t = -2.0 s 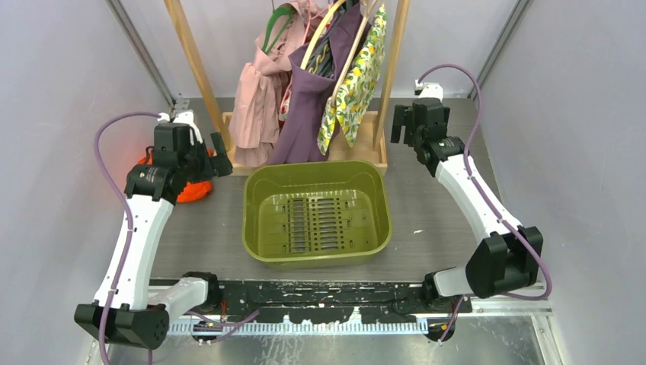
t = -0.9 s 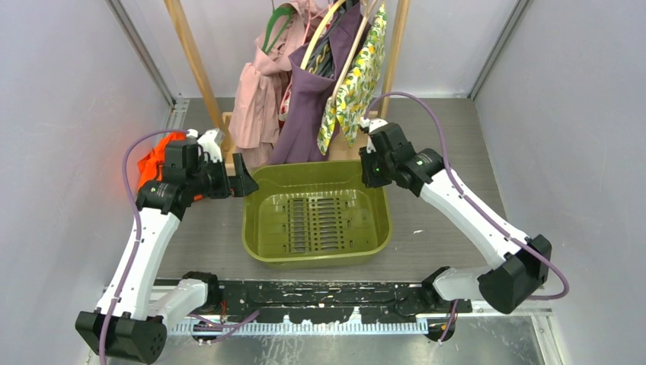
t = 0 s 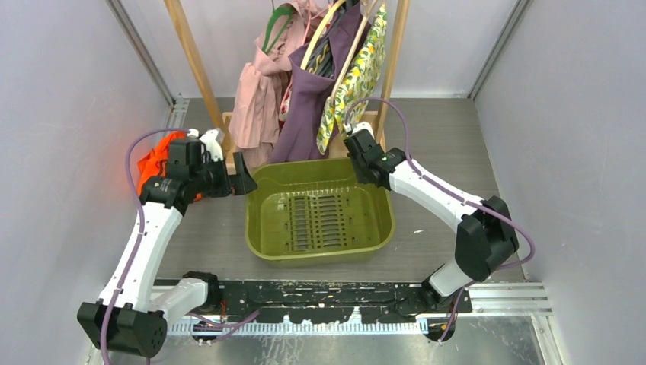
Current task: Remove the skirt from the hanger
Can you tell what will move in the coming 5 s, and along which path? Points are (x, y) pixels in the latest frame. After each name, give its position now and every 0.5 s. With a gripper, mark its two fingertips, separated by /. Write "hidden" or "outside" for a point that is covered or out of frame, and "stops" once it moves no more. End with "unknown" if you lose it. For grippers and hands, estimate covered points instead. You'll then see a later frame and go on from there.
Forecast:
green plastic basket: (320, 211) (337, 201) (383, 194) (423, 188) (437, 186) stops
beige hanger: (355, 42) (355, 42) (355, 42) (355, 42) (355, 42) (355, 42) (355, 42) (355, 42) (357, 42) (360, 42) (370, 42)
robot's left gripper: (229, 188)/(256, 185) (229, 187)/(256, 185) (228, 184)/(256, 181) (227, 178)/(256, 177) (224, 179)/(253, 178) (224, 150)/(256, 156) (214, 101)/(251, 109) (223, 115)/(258, 123) (223, 117)/(258, 125) (221, 120)/(256, 129) (220, 124)/(255, 132)
robot's right gripper: (367, 174)/(370, 174) (387, 161)/(389, 160) (436, 156)/(438, 156) (470, 150)/(472, 151) (467, 145)/(471, 146) (430, 118)/(443, 120) (393, 59)/(409, 60) (367, 45)/(382, 46) (343, 37)/(356, 38) (346, 32)/(360, 34) (360, 31)/(367, 32)

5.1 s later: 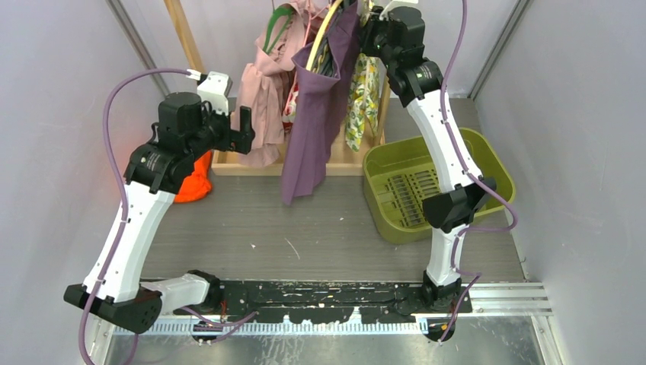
lemon-print skirt: (363, 85) (355, 85) (365, 85) (371, 90) (380, 119) (389, 150) (382, 173) (386, 173) (386, 171) stops
beige hanger: (371, 42) (371, 44) (382, 48) (390, 55) (398, 80) (407, 103) (403, 119) (403, 115) (399, 110) (400, 109) (404, 109)
purple garment on yellow hanger: (319, 99) (323, 101) (332, 101) (326, 101) stops
red floral garment on pink hanger: (301, 73) (305, 79) (312, 83) (308, 81) stops
robot's left gripper: (220, 124)/(254, 133) (218, 131)/(252, 140) (219, 133)/(253, 141) (220, 132)/(254, 139) (245, 136)/(275, 145) (301, 146)/(325, 165) (325, 119)/(351, 139) (355, 134)/(379, 155) (365, 136)/(389, 155) (373, 144)/(389, 157) (374, 150)/(375, 151)
robot's right gripper: (361, 32)/(367, 33) (363, 33)/(365, 33) (373, 33)/(375, 33) (384, 35)/(386, 35) (393, 73)/(395, 73) (402, 102)/(405, 101) (395, 121)/(398, 120) (396, 119)/(399, 118) (392, 114)/(394, 113) stops

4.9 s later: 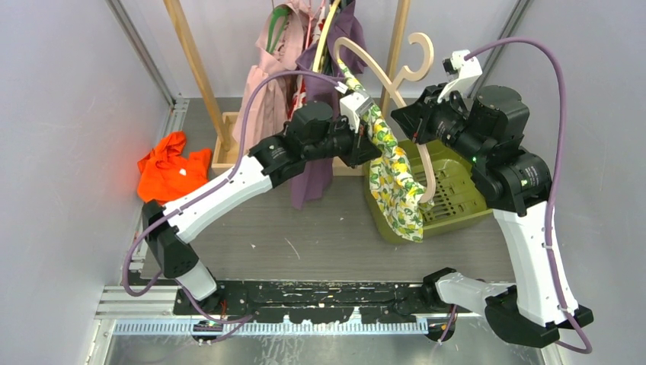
lemon-print skirt: (391, 171) (366, 153) (228, 176) (309, 154) (257, 173) (272, 169) (250, 173) (265, 172) (301, 154) (352, 152) (395, 150)
beige hanger: (401, 108) (418, 113) (416, 113) (394, 72) (382, 49) (371, 41) (376, 38) (379, 36) (381, 45) (383, 43) (379, 38)
robot's left gripper: (379, 151)/(380, 152) (321, 131)/(322, 132) (254, 107)/(255, 107) (264, 114)/(265, 114) (244, 116)/(245, 116) (238, 118)/(239, 118) (229, 118)/(230, 118) (240, 118)/(241, 118) (288, 98)/(289, 99) (356, 66)/(357, 67) (406, 96)/(407, 97)
robot's right gripper: (394, 112)/(396, 112) (418, 112)/(420, 112) (419, 110)/(422, 109) (395, 73)/(397, 73) (378, 40)/(381, 40) (369, 32)/(372, 32) (365, 27)/(381, 26) (370, 46)/(394, 44) (422, 45)/(452, 44) (422, 59)/(452, 57) (464, 49)/(498, 53)

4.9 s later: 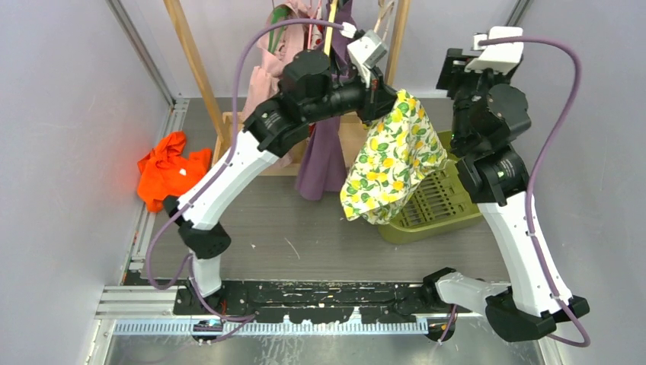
lemon-print skirt: (396, 158) (389, 90) (397, 127) (400, 152) (402, 177) (404, 189) (404, 192) stops
robot's left gripper: (403, 98)/(404, 98) (396, 25)/(397, 26) (424, 50)/(424, 50) (434, 79)/(434, 80) (421, 157)/(422, 157) (405, 181)/(411, 187) (388, 161)/(403, 186) (306, 98)/(332, 132) (258, 110)/(290, 129) (250, 116)/(283, 134) (248, 120)/(281, 139)
robot's right gripper: (456, 53)/(490, 55) (484, 38)/(517, 47) (484, 42)/(517, 51) (490, 45)/(522, 54) (490, 45)/(522, 54) (486, 46)/(517, 55) (470, 49)/(501, 56) (439, 60)/(467, 63) (412, 28)/(438, 27) (338, 37)/(358, 32) (326, 17)/(345, 14)

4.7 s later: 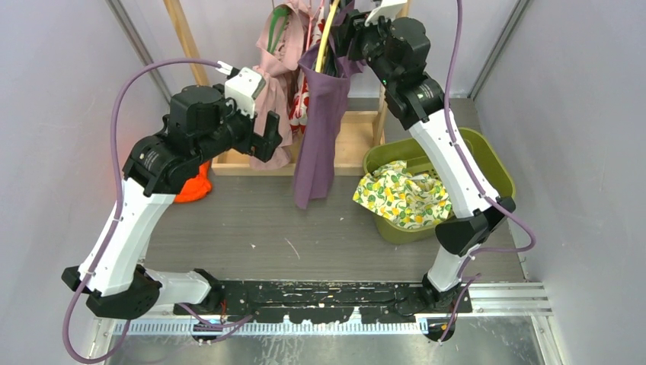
beige hanger: (384, 46) hidden hidden hidden hidden hidden hidden hidden hidden (392, 44) (397, 46)
purple garment on yellow hanger: (325, 99) (322, 99) (320, 99) (325, 98) (342, 92) (348, 92) (352, 94) (350, 96) (348, 97) (343, 98) (342, 93)
pink dress on green hanger: (272, 87) (270, 86) (269, 85) (269, 87) (274, 92) (286, 95) (288, 89) stops
red floral garment on pink hanger: (305, 77) (303, 75) (300, 73) (303, 76) (316, 86) (324, 90) (325, 86) (324, 85) stops
robot's left gripper: (248, 119)/(282, 138) (248, 122)/(281, 140) (248, 122)/(281, 141) (241, 125)/(275, 144) (239, 129)/(273, 146) (243, 131)/(276, 148) (239, 130)/(273, 148) (239, 129)/(273, 147) (238, 129)/(272, 147) (233, 132)/(267, 149) (228, 136)/(263, 153)
robot's right gripper: (331, 28)/(351, 24) (315, 22)/(333, 19) (314, 19)/(331, 17) (310, 19)/(327, 18) (327, 19)/(332, 19) (336, 19)/(341, 18) (337, 16)/(342, 15) (334, 17)/(339, 15) (320, 7)/outside (319, 8)/(345, 0) (323, 15)/(350, 10)

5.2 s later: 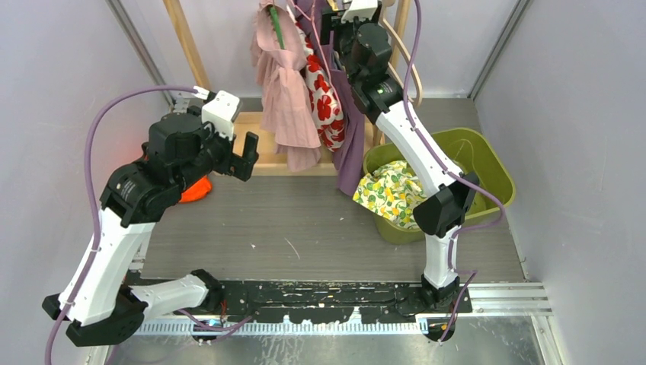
beige hanger: (399, 46) (399, 46) (396, 46) hidden hidden hidden hidden hidden hidden hidden (381, 50)
purple garment on yellow hanger: (342, 91) (340, 89) (332, 82) (342, 93) (344, 99) (343, 99) (344, 99) stops
red floral garment on pink hanger: (320, 85) (318, 83) (308, 66) (314, 78) (313, 85) (311, 86) (313, 86) stops
robot's left gripper: (222, 137)/(258, 154) (217, 139)/(253, 156) (215, 140)/(251, 156) (221, 137)/(257, 155) (227, 137)/(262, 154) stops
robot's right gripper: (326, 15)/(356, 11) (329, 19)/(364, 14) (338, 20)/(354, 17) (341, 18)/(357, 14) outside outside (349, 16)/(370, 13) (346, 15)/(367, 15) (336, 41)/(356, 40) (336, 43)/(352, 43) (335, 40)/(351, 37)

